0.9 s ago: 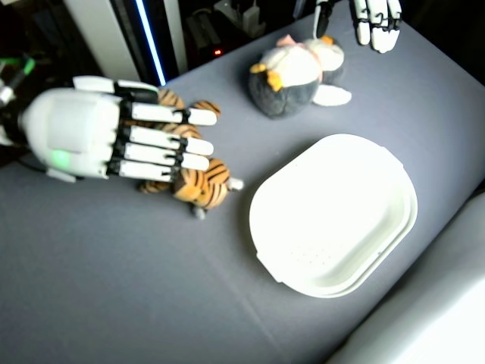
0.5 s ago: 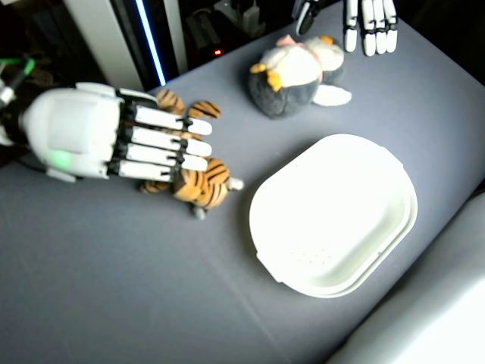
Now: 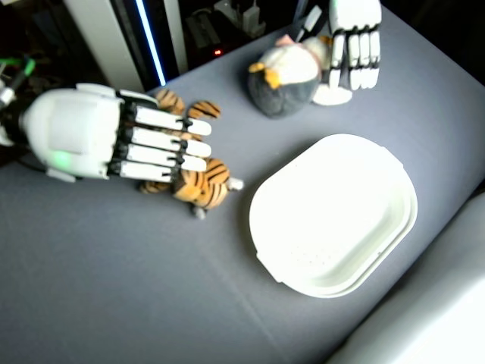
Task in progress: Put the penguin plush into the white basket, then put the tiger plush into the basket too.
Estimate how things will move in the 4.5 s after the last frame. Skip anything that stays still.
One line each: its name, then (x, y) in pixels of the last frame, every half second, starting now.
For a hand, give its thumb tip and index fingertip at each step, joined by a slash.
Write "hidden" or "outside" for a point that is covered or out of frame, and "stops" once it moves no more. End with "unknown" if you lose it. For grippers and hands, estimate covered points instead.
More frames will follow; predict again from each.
grey and white penguin plush: (296, 74) (302, 66) (368, 66) (388, 117) (393, 168) (388, 164) (382, 161) stops
orange striped tiger plush: (189, 155) (189, 155) (189, 155) (189, 155) (189, 155) (190, 155) (191, 156) (196, 161) (197, 168) (280, 196)
left robot hand: (161, 108)/(210, 129) (162, 108)/(210, 129) (164, 110)/(211, 132) (164, 115)/(209, 135) (164, 120)/(208, 136) (167, 122)/(209, 131) (171, 125)/(210, 126) (180, 130)/(208, 133) (182, 121)/(216, 120) (274, 125)/(305, 125)
right robot hand: (296, 42)/(333, 87) (308, 37)/(332, 80) (370, 31)/(410, 75) (374, 69)/(429, 104) (362, 102)/(427, 126) (340, 76)/(400, 83) (319, 50)/(373, 41) (312, 43)/(366, 36) (314, 46)/(365, 42) (312, 47)/(357, 45)

